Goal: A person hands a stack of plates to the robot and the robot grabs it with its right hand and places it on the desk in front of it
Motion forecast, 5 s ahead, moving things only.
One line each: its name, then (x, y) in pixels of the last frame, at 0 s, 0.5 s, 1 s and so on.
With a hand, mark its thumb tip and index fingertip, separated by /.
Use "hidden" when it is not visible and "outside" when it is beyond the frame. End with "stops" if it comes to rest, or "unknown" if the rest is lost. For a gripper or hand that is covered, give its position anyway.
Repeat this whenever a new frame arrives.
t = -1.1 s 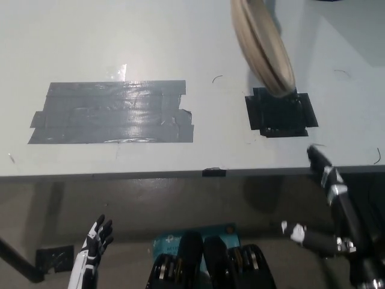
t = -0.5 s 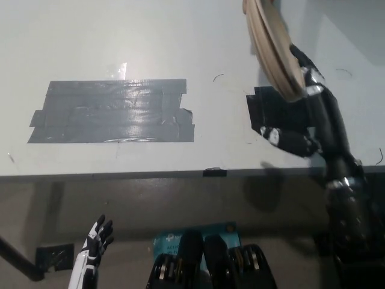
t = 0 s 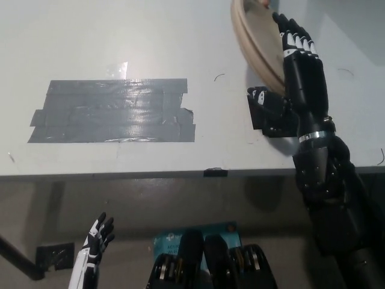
stack of beige paper plates: (268, 42) (271, 43) (273, 50) (283, 39) (295, 35) (298, 63) (298, 92) (286, 96) (283, 104) stops
left robot hand: (95, 237)/(104, 213) (95, 234)/(105, 211) (96, 233)/(105, 210) (96, 233)/(105, 209) (96, 230)/(106, 207) (97, 227)/(107, 204) (97, 225)/(107, 202) (97, 226)/(108, 203) (97, 226)/(108, 203) (99, 220)/(109, 196) (100, 215)/(110, 191)
right robot hand: (249, 91)/(274, 14) (248, 95)/(268, 23) (254, 92)/(267, 43) (280, 64)/(292, 52) (289, 52)/(304, 40) (294, 79)/(300, 64) (291, 105)/(294, 88) (260, 123)/(266, 57) (265, 134)/(259, 64) (262, 134)/(263, 53) (289, 211)/(288, 113)
human hand: (265, 5)/(242, 5) (269, 3)/(245, 5) (264, 7)/(236, 7) (260, 9)/(230, 10) outside outside outside outside outside outside outside

